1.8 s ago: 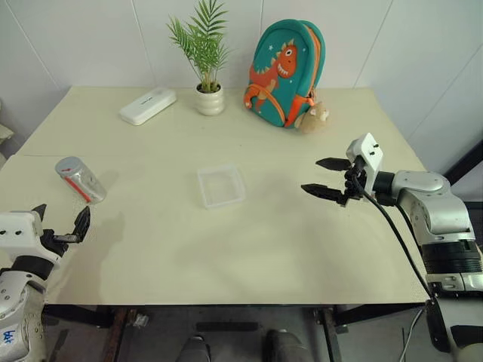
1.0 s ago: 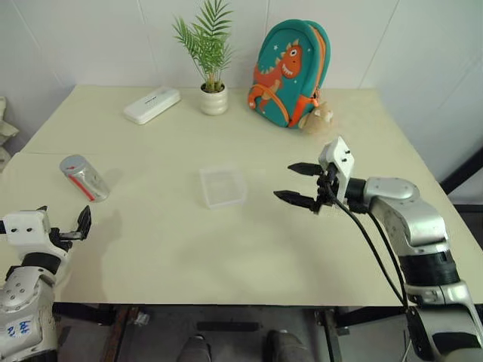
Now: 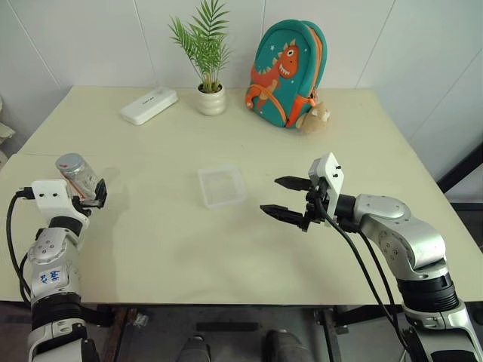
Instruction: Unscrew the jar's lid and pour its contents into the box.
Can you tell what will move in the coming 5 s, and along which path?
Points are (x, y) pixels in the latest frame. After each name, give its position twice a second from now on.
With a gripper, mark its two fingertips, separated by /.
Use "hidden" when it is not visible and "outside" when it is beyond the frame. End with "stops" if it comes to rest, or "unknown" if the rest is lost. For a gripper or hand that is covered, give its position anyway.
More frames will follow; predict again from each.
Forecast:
silver jar with red stripe: (82, 179) (81, 179) (80, 179) (80, 179) (85, 174) (92, 174) (130, 182) (169, 185) (192, 158) (225, 171) (230, 181)
gray jar lid: (69, 162) (68, 163) (68, 163) (67, 163) (75, 152) (87, 152) (126, 162) (165, 165) (191, 135) (225, 148) (229, 158)
left gripper: (65, 179)/(103, 178) (54, 191)/(92, 188) (56, 184)/(93, 182) (58, 177)/(95, 176) (66, 168)/(93, 169) (77, 168)/(100, 169) (117, 177)/(137, 179) (155, 179)/(174, 184) (180, 147)/(196, 159) (214, 159)/(227, 173) (221, 167)/(231, 183)
right gripper: (274, 180)/(260, 206) (277, 177)/(261, 203) (278, 176)/(262, 201) (279, 174)/(262, 200) (280, 173)/(263, 198) (281, 172)/(265, 198) (287, 170)/(269, 197) (288, 172)/(271, 198) (288, 152)/(271, 183) (271, 132)/(252, 162) (250, 121)/(227, 149)

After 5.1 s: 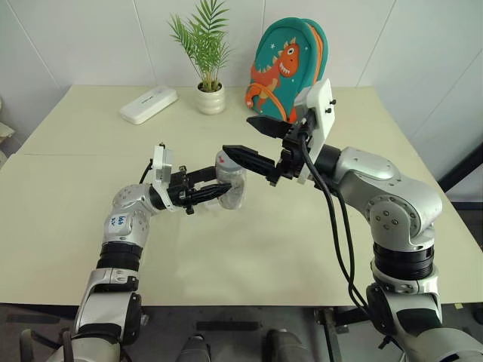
silver jar with red stripe: (231, 183) (230, 176) (230, 175) (230, 176) (229, 176) (231, 178) (241, 185) (236, 181) (230, 179) (225, 178) (222, 177)
gray jar lid: (230, 160) (230, 152) (230, 152) (229, 153) (228, 153) (227, 154) (236, 164) (233, 160) (227, 157) (223, 155) (221, 154)
left gripper: (222, 169)/(232, 185) (220, 162)/(231, 179) (220, 162)/(231, 178) (219, 163)/(230, 179) (219, 162)/(230, 180) (220, 164)/(232, 182) (232, 172)/(241, 190) (227, 166)/(236, 186) (221, 165)/(230, 185) (218, 164)/(226, 184) (215, 163)/(223, 182)
right gripper: (246, 119)/(222, 146) (239, 130)/(212, 155) (233, 139)/(214, 159) (229, 140)/(213, 161) (226, 140)/(213, 163) (223, 141)/(213, 165) (192, 144)/(187, 186) (200, 134)/(189, 176) (209, 134)/(193, 171) (216, 133)/(196, 166) (223, 128)/(205, 162)

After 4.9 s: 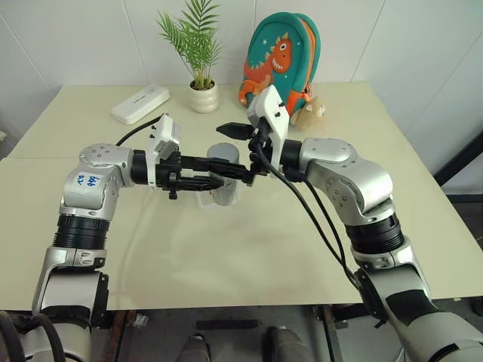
gray jar lid: (223, 155) (217, 151) (225, 153) (230, 155) (232, 155) (230, 155) stops
left gripper: (216, 163)/(224, 183) (211, 161)/(219, 179) (219, 164)/(227, 182) stops
right gripper: (215, 129)/(198, 163) (254, 125)/(235, 156) (227, 124)/(207, 152) (211, 127)/(194, 157) (211, 133)/(200, 166) (221, 133)/(210, 164) (246, 130)/(233, 160) (240, 126)/(223, 155) (217, 127)/(200, 156) (220, 131)/(204, 160) (238, 135)/(223, 165)

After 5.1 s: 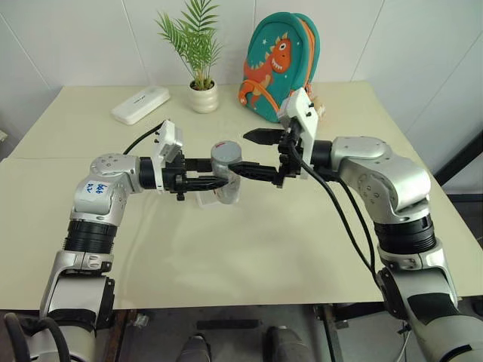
right gripper: (242, 136)/(227, 166) (254, 124)/(238, 156) (225, 116)/(205, 145) (216, 132)/(197, 162) (226, 132)/(208, 162) (225, 134)/(210, 166) (226, 135)/(211, 167) (225, 130)/(210, 162) (224, 132)/(211, 158) stops

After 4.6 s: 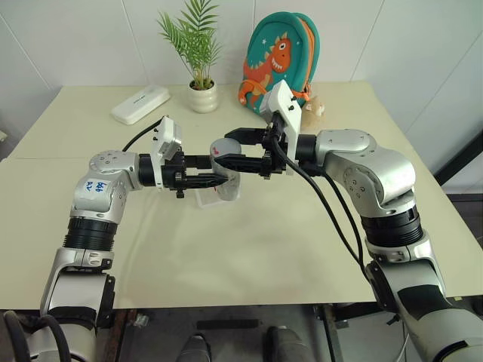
silver jar with red stripe: (226, 173) (225, 171) (225, 170) (225, 170) (225, 167) (225, 167) (224, 165) (223, 163) (224, 160) (225, 164) (231, 197)
gray jar lid: (226, 149) (225, 148) (224, 147) (224, 146) (224, 144) (223, 143) (222, 141) (222, 138) (221, 135) (222, 140) (235, 102)
left gripper: (220, 161)/(229, 179) (220, 160)/(228, 177) (219, 159)/(228, 176) (219, 158)/(228, 176) (218, 156)/(227, 174) (218, 155)/(227, 173) (217, 154)/(226, 172) (216, 152)/(226, 169) (216, 150)/(227, 167) (218, 154)/(228, 172) (226, 185)/(231, 203)
right gripper: (224, 135)/(214, 158) (223, 134)/(213, 157) (222, 132)/(213, 156) (222, 132)/(213, 155) (221, 130)/(212, 154) (220, 129)/(212, 154) (219, 127)/(211, 152) (218, 124)/(212, 148) (217, 121)/(212, 146) (218, 126)/(212, 151) (235, 89)/(223, 112)

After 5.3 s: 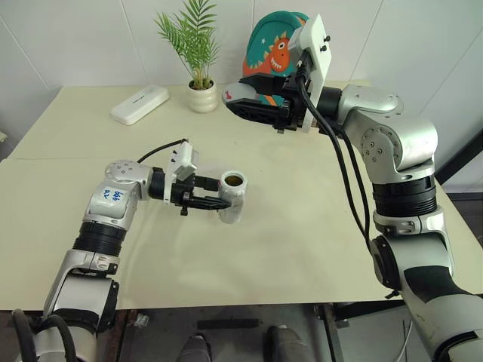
silver jar with red stripe: (232, 198) (208, 157) (200, 147) (193, 138) (201, 133) (225, 132) (233, 129) (203, 130) (183, 146) (179, 158) (175, 161)
gray jar lid: (239, 95) (303, 130) (306, 157) (309, 184) (312, 201) (312, 201) (314, 202) (316, 203) (315, 203) (311, 201) (309, 200)
brown nut: hidden hidden hidden hidden hidden (232, 164) (229, 179) (228, 189) (227, 189) (225, 189) (222, 189)
small dark nut: hidden hidden hidden hidden hidden (236, 162) (240, 182) (243, 196) (241, 196) (238, 195) (237, 195)
left gripper: (226, 186)/(232, 204) (200, 148)/(209, 166) (196, 137)/(202, 157) (191, 126)/(196, 147) (203, 120)/(203, 141) (226, 124)/(229, 136) (234, 125)/(238, 133) (202, 123)/(208, 137) (176, 139)/(189, 151) (167, 151)/(188, 163) (158, 165)/(179, 182)
right gripper: (239, 80)/(226, 105) (306, 121)/(290, 135) (310, 143)/(294, 161) (314, 164)/(298, 188) (317, 176)/(304, 203) (312, 173)/(300, 200) (313, 175)/(302, 202) (313, 173)/(304, 201) (303, 171)/(296, 200) (296, 171)/(290, 200) (295, 171)/(290, 201)

